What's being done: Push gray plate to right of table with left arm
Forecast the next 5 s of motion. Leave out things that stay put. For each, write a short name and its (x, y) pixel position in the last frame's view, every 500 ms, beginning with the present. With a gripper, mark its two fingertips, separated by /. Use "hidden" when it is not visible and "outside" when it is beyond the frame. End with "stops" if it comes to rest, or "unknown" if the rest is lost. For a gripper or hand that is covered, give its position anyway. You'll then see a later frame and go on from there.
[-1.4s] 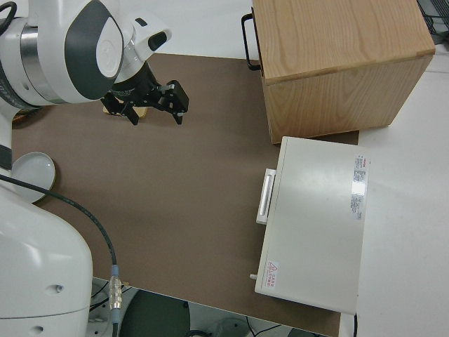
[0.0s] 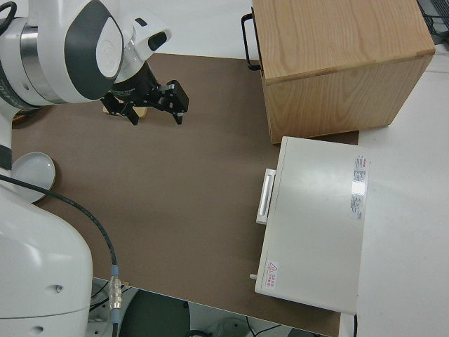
gray plate: (32, 178) (32, 178) (32, 178) (32, 178) (32, 178) (32, 178) (32, 178) (37, 175) (44, 172) (51, 169) (64, 171)
left gripper: outside outside outside outside outside (24, 167)/(4, 175) (26, 169)/(15, 174) (28, 169)/(21, 173) (30, 170)/(25, 173) (32, 170)/(30, 172) (43, 173)/(41, 175)

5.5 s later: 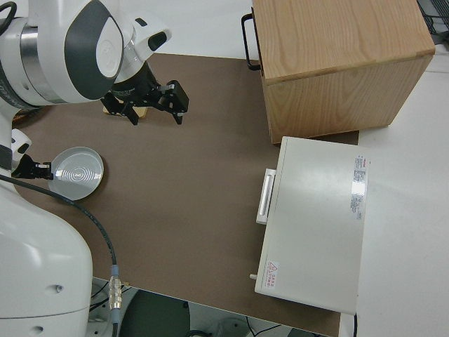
gray plate: (76, 174) (90, 180) (104, 184) (118, 188) (130, 190) (140, 192) (148, 192) (150, 193) stops
left gripper: (53, 176)/(51, 178) (68, 184)/(66, 186) (82, 189)/(80, 191) (96, 194)/(93, 196) (107, 197)/(104, 199) (117, 200)/(114, 201) (126, 202)/(121, 203) (131, 202)/(120, 205) (136, 202)/(120, 207) (131, 194)/(109, 200) (120, 181)/(93, 188)

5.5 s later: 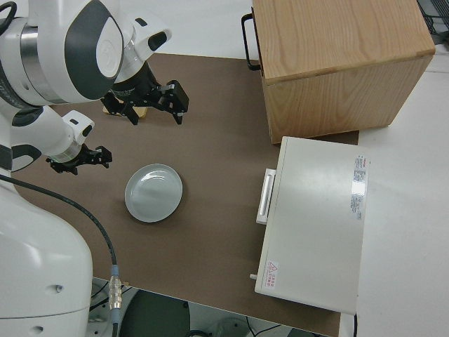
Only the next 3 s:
left gripper: (108, 167)/(76, 174) (54, 138)/(21, 144) outside outside outside outside outside

